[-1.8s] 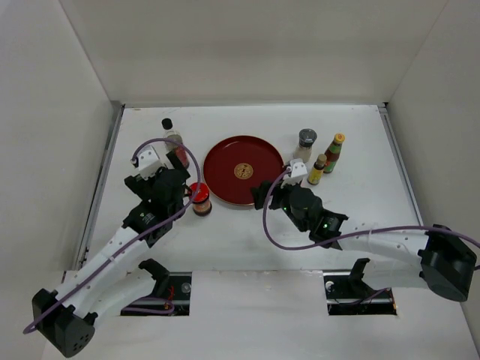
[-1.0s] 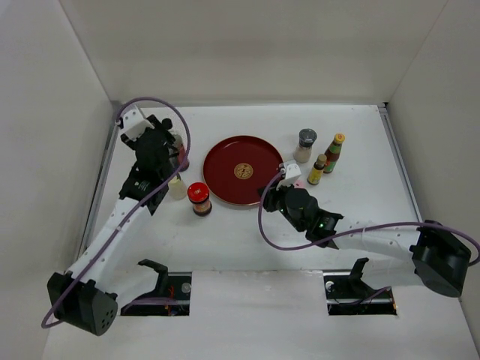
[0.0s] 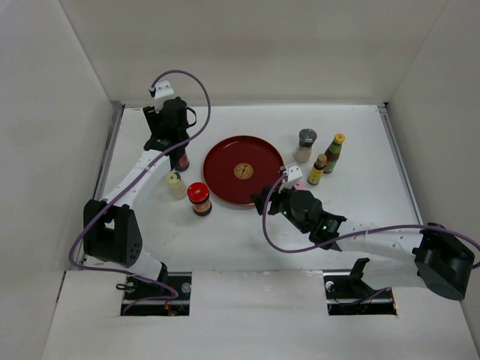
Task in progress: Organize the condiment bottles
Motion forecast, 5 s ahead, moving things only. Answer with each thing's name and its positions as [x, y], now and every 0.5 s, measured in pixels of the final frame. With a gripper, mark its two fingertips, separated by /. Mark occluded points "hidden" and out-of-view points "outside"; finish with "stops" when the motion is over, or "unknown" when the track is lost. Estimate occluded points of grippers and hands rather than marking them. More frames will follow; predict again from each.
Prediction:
tall clear bottle with black cap: [175, 146] [175, 145] [175, 145] [198, 136] [219, 130] [225, 136] stops
robot's left gripper: [157, 122]/[173, 117] [161, 122]/[171, 119] [160, 122]/[169, 119] [179, 107]/[188, 105] [211, 103]/[220, 102] [216, 109]/[224, 108] [210, 114]/[233, 111] [187, 113]/[217, 107] [180, 185]/[207, 182] [186, 194]/[211, 191] [188, 191]/[208, 190]
robot's right gripper: [251, 194]/[266, 188] [252, 193]/[267, 187] [252, 193]/[267, 187] [255, 191]/[270, 186] [258, 187]/[274, 182] [259, 188]/[275, 183] [260, 186]/[277, 181] stops

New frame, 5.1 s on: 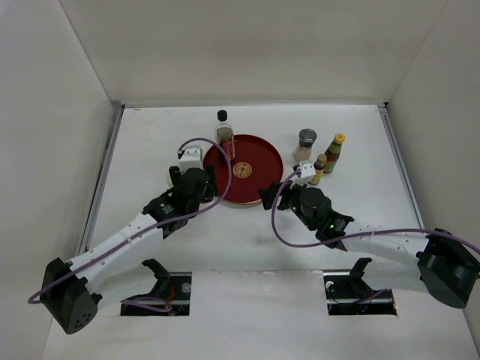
shaker with pale yellow cap: [176, 185] [176, 185] [176, 185] [176, 185] hidden hidden hidden hidden hidden [230, 182] [230, 182]
robot's left gripper: [190, 180]/[210, 179] [203, 161]/[221, 161] [205, 159]/[223, 158] [196, 154]/[222, 151] [159, 178]/[185, 169] [168, 180]/[180, 176] [207, 173]/[221, 171] [223, 175]/[235, 175] [217, 175]/[244, 175] [173, 169]/[199, 160] [164, 186]/[188, 174]
robot's right gripper: [259, 189]/[280, 184] [259, 189]/[280, 184] [259, 189]/[280, 184] [259, 189]/[280, 184] [258, 190]/[279, 184] [258, 191]/[279, 185] [265, 188]/[270, 187] [274, 181]/[287, 177] [290, 177]/[313, 176] [289, 182]/[314, 183] [288, 182]/[301, 182]

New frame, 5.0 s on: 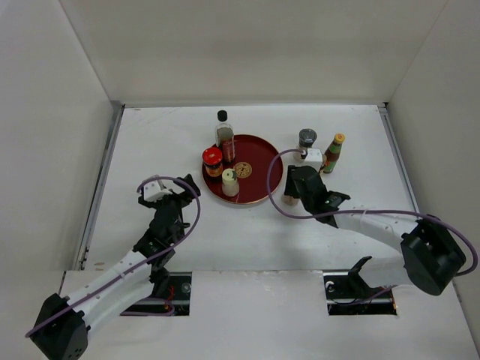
shaker with pink cap: [293, 193] [260, 159] [243, 166] stops
green-label sauce bottle with yellow cap: [333, 154] [333, 154] [333, 154] [333, 154] [333, 154] [333, 154] [333, 144] [312, 117] [262, 129] [253, 140] [252, 140]
robot's right gripper: [288, 181]/[301, 181] [258, 149]/[271, 149] [235, 155]/[249, 153] [241, 149]/[261, 146] [338, 120]/[359, 129] [332, 135]/[347, 140] [344, 132]/[353, 135] [313, 84]/[325, 86] [253, 113]/[262, 112] [248, 122]/[257, 121] [237, 125]/[252, 123]

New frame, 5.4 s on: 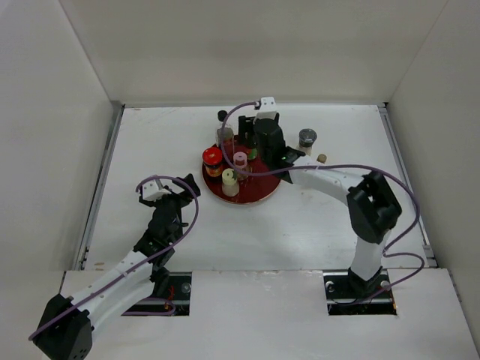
glass grinder with grey top: [305, 146] [305, 146] [304, 146] [298, 142] [275, 146] [268, 154] stops
small yellow-label bottle: [317, 170] [317, 170] [317, 170] [317, 170] hidden [317, 170] [317, 170] [317, 170] [317, 168] [275, 177] [263, 178]
robot's right gripper: [242, 127]/[262, 125] [301, 120]/[326, 125] [294, 132]/[317, 134] [296, 134]/[313, 135] [266, 133]/[284, 132] [257, 146]/[278, 144] [302, 129]/[327, 134] [315, 150]/[334, 155] [318, 157]/[327, 158] [270, 163]/[279, 162] [250, 166]/[258, 165]

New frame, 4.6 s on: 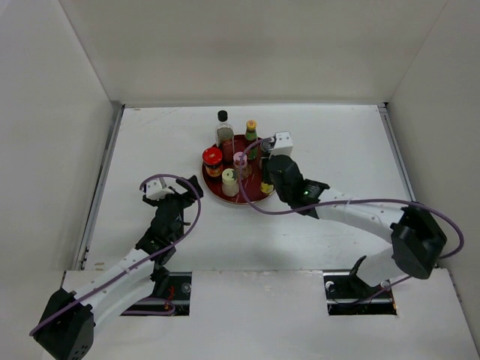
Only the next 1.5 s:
small yellow-label bottle: [267, 178] [262, 178] [258, 177] [253, 176]
robot's right gripper: [263, 163]/[272, 162] [249, 165]/[257, 164] [242, 161]/[267, 157] [298, 169]/[322, 175]

